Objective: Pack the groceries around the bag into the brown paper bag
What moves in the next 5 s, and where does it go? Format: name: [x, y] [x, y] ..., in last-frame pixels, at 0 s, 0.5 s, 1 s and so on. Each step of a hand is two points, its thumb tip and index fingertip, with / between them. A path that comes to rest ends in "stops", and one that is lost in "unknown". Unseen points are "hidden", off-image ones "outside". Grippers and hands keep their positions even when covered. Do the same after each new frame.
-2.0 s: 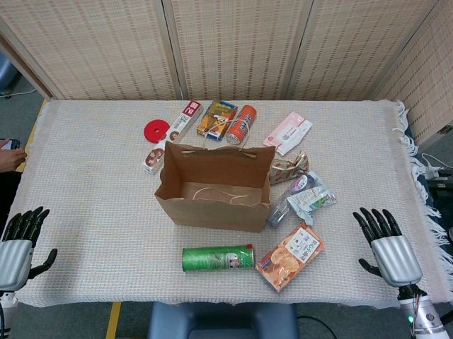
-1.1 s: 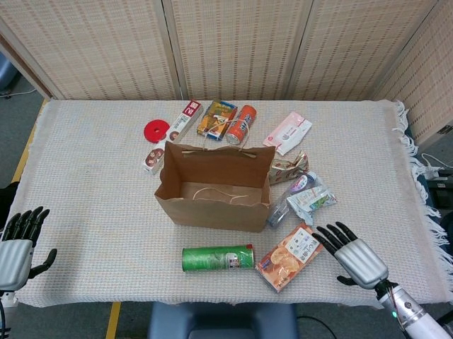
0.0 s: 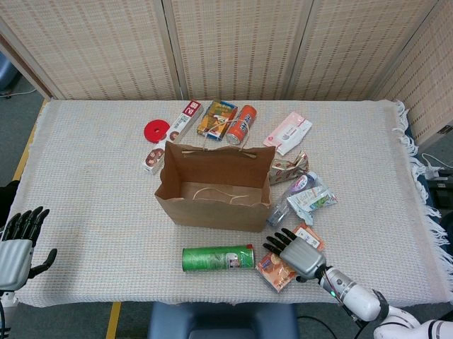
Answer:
orange and blue snack box: [290, 257] [296, 258] [282, 229] [249, 177] [213, 169] [213, 181] [211, 187] stops
right robot hand: [297, 279]/[264, 245] [297, 280]/[273, 249] [287, 256]/[262, 215] [251, 206]/[231, 158] [214, 196]/[195, 153] [214, 193]/[199, 145] [240, 189]/[231, 136] [301, 204]/[294, 154] [320, 222]/[308, 180] [317, 220]/[306, 180] [313, 213]/[304, 181]

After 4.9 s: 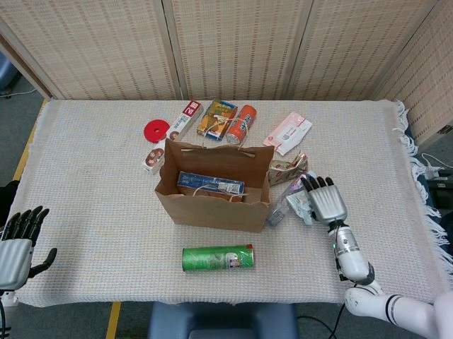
white and green snack pouch: [310, 202] [317, 199] [314, 182] [306, 131] [238, 155] [229, 181] [245, 181] [250, 188] [249, 193] stops
right robot hand: [313, 215]/[302, 179] [316, 208]/[311, 190] [315, 194]/[311, 172] [309, 148]/[313, 117] [244, 168]/[242, 139] [233, 193]/[227, 168] [267, 172]/[267, 126] [295, 179]/[291, 126] [315, 214]/[293, 170] [310, 227]/[285, 191] [299, 222]/[279, 191]

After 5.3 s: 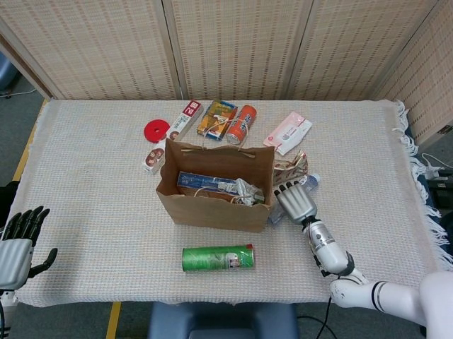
clear plastic bottle: [293, 199] [300, 185] [287, 155] [245, 143] [206, 162] [190, 176] [185, 183] [194, 192] [200, 190] [198, 185] [198, 185]
right robot hand: [292, 220]/[275, 191] [299, 202]/[290, 177] [289, 175]/[284, 144] [250, 170]/[243, 131] [211, 185]/[206, 148] [194, 196]/[190, 162] [190, 204]/[184, 169] [197, 208]/[193, 169] [219, 195]/[219, 145] [258, 188]/[262, 133] [305, 195]/[305, 145]

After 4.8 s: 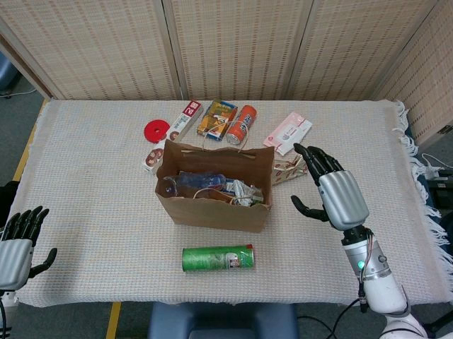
gold foil snack packet: [288, 169] [288, 169] [288, 169] [287, 170] [288, 168] [297, 148] [287, 130] [226, 152] [217, 171] [226, 181] [232, 186]
right robot hand: [293, 198]/[295, 145] [323, 191]/[321, 145] [296, 188]/[289, 149] [283, 185]/[277, 155] [284, 179]/[282, 162] [297, 159]/[300, 137] [286, 143]/[292, 115] [229, 164]/[227, 133] [222, 180]/[213, 129] [241, 190]/[236, 132] [245, 227]/[235, 170]

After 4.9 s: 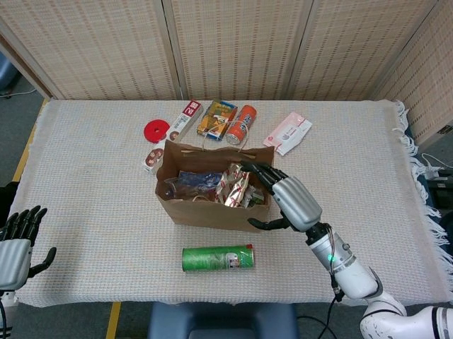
green chip can: [218, 258] [218, 258] [218, 258] [218, 258] [218, 258] [218, 258] [213, 258] [193, 246] [187, 211] [208, 179] [221, 160]
right robot hand: [249, 220]/[241, 163] [231, 252]/[210, 198] [225, 269]/[200, 216] [231, 275]/[204, 228] [230, 280]/[204, 238] [223, 279]/[201, 243] [218, 272]/[204, 245] [197, 261]/[185, 230] [191, 231]/[183, 191] [213, 201]/[207, 154] [226, 184]/[222, 131]

